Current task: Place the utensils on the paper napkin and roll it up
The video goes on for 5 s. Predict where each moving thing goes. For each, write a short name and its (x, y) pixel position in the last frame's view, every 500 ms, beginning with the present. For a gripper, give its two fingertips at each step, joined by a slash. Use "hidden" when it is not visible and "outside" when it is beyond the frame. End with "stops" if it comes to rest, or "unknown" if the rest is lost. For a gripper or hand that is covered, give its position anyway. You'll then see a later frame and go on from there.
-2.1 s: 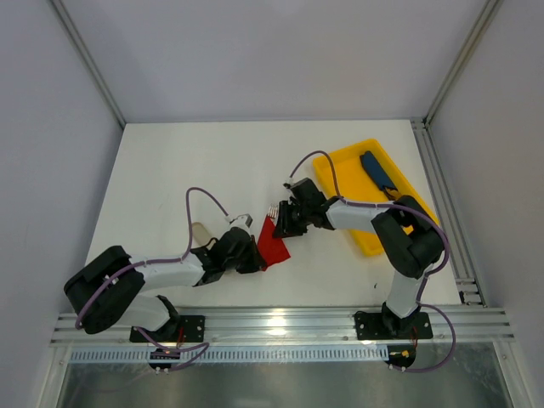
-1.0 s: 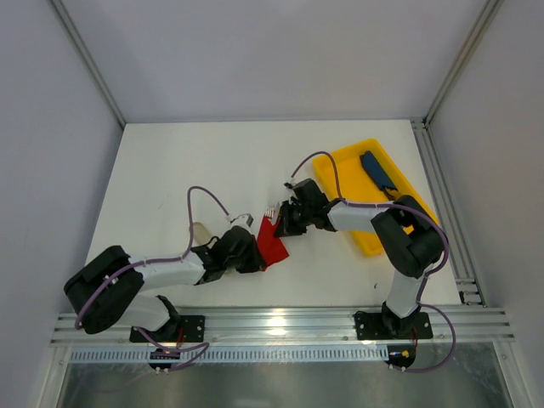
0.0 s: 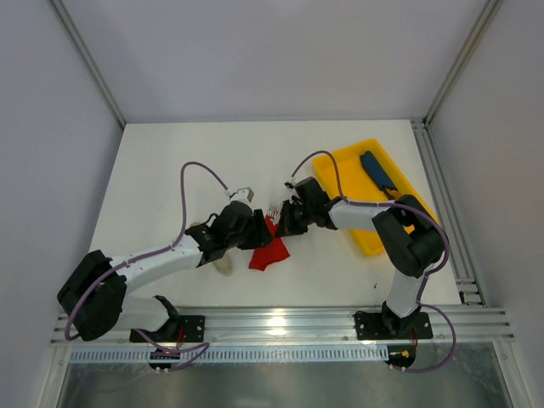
robot's left gripper: (259, 239)/(272, 238) (254, 240)/(270, 236) (255, 245)/(270, 240) (253, 243)/(271, 242) (256, 245)/(277, 252) (259, 247)/(279, 257) (260, 250)/(276, 258) (259, 254)/(273, 261) (258, 256)/(268, 261) (261, 257)/(266, 260) (263, 259)/(264, 259)

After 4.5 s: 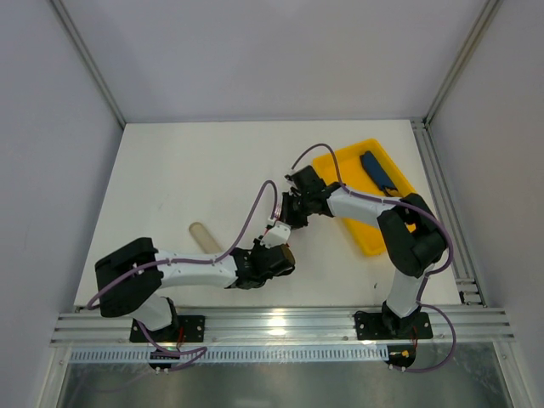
robot's right gripper: (276, 230)/(276, 230) (275, 229)/(278, 230) (276, 227)/(281, 228) (269, 229)/(274, 230) (272, 243)/(276, 243) (273, 250)/(277, 250) (271, 248)/(277, 248) (270, 238)/(280, 239) (270, 228)/(292, 232) (268, 236)/(287, 241) (268, 238)/(285, 241)

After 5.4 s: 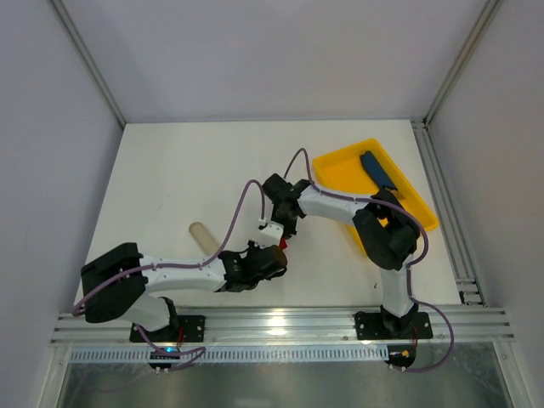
red paper napkin: (270, 243) (270, 243) (270, 241) (289, 227) (291, 232) (292, 234) (294, 235) (295, 236) (295, 236) (293, 236) (290, 236)
metal fork: hidden hidden (267, 231) (280, 218) (280, 223) (282, 226) (283, 228) (284, 229) (283, 229) (281, 229) (278, 229)
silver knife: hidden hidden (268, 229) (281, 213) (282, 217) (282, 220) (283, 221) (284, 222) (283, 221) (281, 221) (278, 221)
gold spoon: hidden hidden (269, 229) (283, 214) (282, 217) (283, 221) stops
robot's left gripper: (264, 260)/(264, 260) (264, 261)/(264, 261) (251, 248)/(271, 254) (258, 249)/(278, 256) (278, 251)/(292, 259) (283, 247)/(293, 256) (282, 248)/(292, 257) (287, 246)/(296, 256) (294, 245)/(302, 255) (297, 246)/(302, 253) (299, 246)/(300, 248)
robot's right gripper: (273, 240)/(278, 241) (270, 239)/(273, 239) (268, 237)/(270, 238) (279, 221)/(281, 221) (278, 223)/(279, 222) (278, 227)/(278, 226) stops

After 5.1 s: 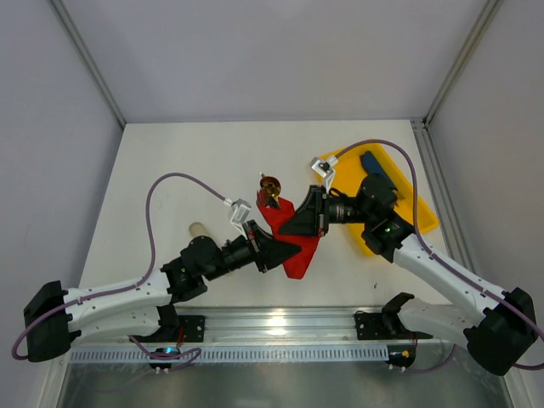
red paper napkin: (290, 236) (289, 236) (286, 236) (281, 238) (278, 236) (277, 235) (275, 235) (273, 235) (269, 234) stops
metal fork: (277, 229) (276, 229) (274, 230) (271, 232) (270, 231) (268, 230) (268, 230) (266, 230) (261, 229) (259, 227) (258, 226)
silver knife: (278, 221) (277, 222) (276, 224) (274, 226) (273, 225) (272, 224) (271, 224) (268, 224) (263, 223) stops
gold spoon: (283, 223) (283, 223) (283, 225) (282, 228) (282, 227) (280, 226) (279, 226) (277, 226) (273, 225) (271, 223) (269, 221)
robot's left gripper: (299, 246)/(300, 247) (299, 245)/(299, 246) (291, 248)/(292, 249) (287, 249)/(289, 250) (286, 247)/(288, 248) (285, 246)/(287, 247) (286, 247)/(288, 248) (286, 246)/(287, 248) (281, 244)/(282, 245) (278, 242)/(279, 243) (276, 242)/(278, 242)
robot's right gripper: (278, 230)/(278, 229) (278, 230)/(278, 228) (279, 218)/(284, 209) (286, 219)/(295, 211) (286, 238)/(293, 230) (282, 239)/(289, 232) (274, 237)/(280, 229) (269, 238)/(273, 230) (275, 242)/(281, 233) (285, 241)/(292, 230) (288, 243)/(296, 228)

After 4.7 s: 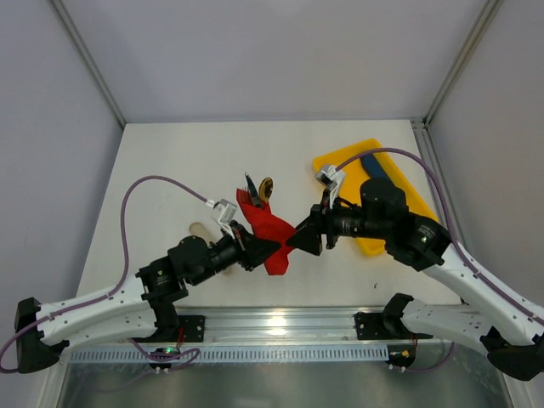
red paper napkin: (268, 231) (267, 231) (262, 230) (260, 229) (259, 229) (258, 229) (256, 229) stops
metal fork: (258, 226) (258, 225) (254, 225) (251, 224) (250, 224) (250, 224) (248, 224) stops
silver knife: (261, 220) (260, 219) (256, 218) (254, 217) (253, 217) (253, 217) (250, 216) stops
gold spoon: (269, 222) (269, 221) (266, 220) (264, 219) (263, 219) (263, 218) (261, 218) stops
robot's right gripper: (287, 241)/(296, 228) (283, 249)/(290, 234) (273, 251)/(280, 238) (267, 249)/(274, 236) (270, 253)/(276, 240) (261, 248)/(267, 236) (256, 239)/(259, 231) (253, 235)/(254, 230) (250, 232)/(250, 228) stops

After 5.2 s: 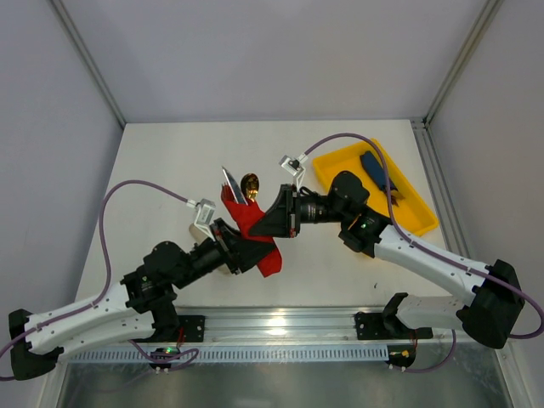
red paper napkin: (253, 230) (252, 229) (252, 229) (251, 227) (251, 227) (250, 228) (252, 229) (262, 229) (277, 217) (318, 199) (359, 194)
metal fork: (246, 224) (246, 223) (246, 222) (246, 221) (245, 222) (244, 223) (246, 223) (258, 223) (273, 209) (313, 189) (353, 186)
silver knife: (247, 217) (247, 216) (247, 216) (246, 214) (246, 215) (246, 216) (250, 217) (260, 218) (275, 205) (315, 185) (353, 180)
gold spoon: (259, 220) (258, 219) (258, 219) (258, 219) (258, 220) (257, 221) (259, 222) (269, 223) (283, 209) (323, 188) (361, 182)
robot's left gripper: (271, 239)/(275, 243) (277, 239)/(283, 245) (277, 239)/(282, 244) (276, 240)/(277, 241) (275, 240)/(276, 241) (272, 242)/(273, 243) (274, 243)/(275, 244) (281, 244)/(283, 245) (292, 231)/(294, 231) (333, 208)/(335, 208) (375, 201)/(377, 200)
robot's right gripper: (249, 231)/(249, 231) (248, 230)/(248, 230) (248, 230)/(248, 230) (248, 228)/(248, 228) (248, 229)/(248, 229) (252, 231)/(256, 224) (265, 225)/(272, 216) (277, 220)/(288, 212) (319, 213)/(335, 212) (371, 215)/(388, 221) (395, 218)/(411, 225)

